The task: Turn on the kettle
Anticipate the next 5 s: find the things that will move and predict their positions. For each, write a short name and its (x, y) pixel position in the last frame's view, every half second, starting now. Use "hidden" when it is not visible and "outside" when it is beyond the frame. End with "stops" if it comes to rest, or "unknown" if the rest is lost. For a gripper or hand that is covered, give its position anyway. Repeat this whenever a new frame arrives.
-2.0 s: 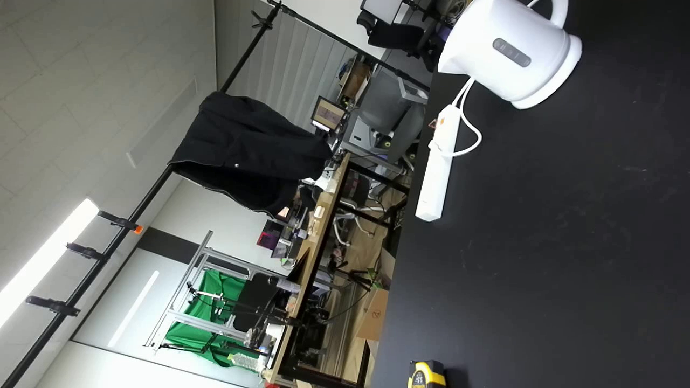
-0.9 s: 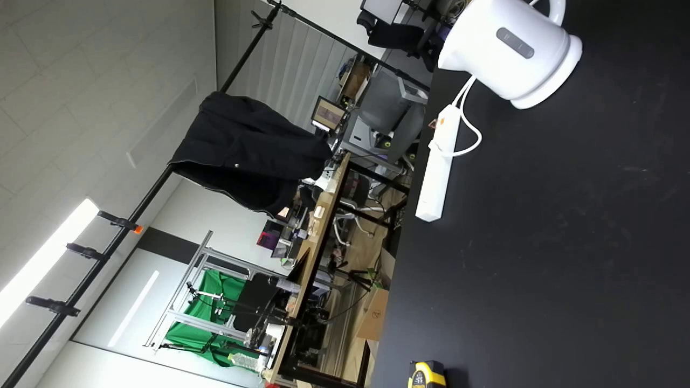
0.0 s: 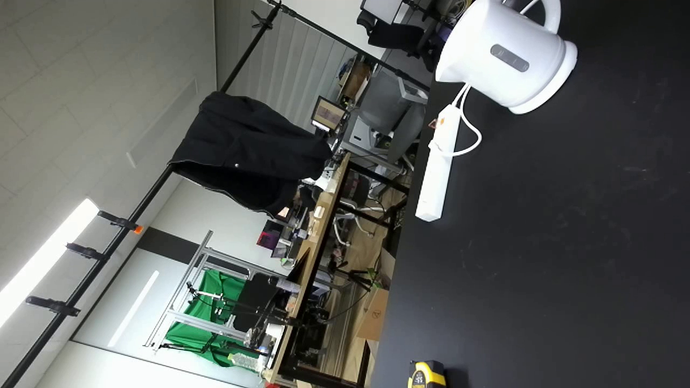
white electric kettle: (508, 52) (500, 62) stops

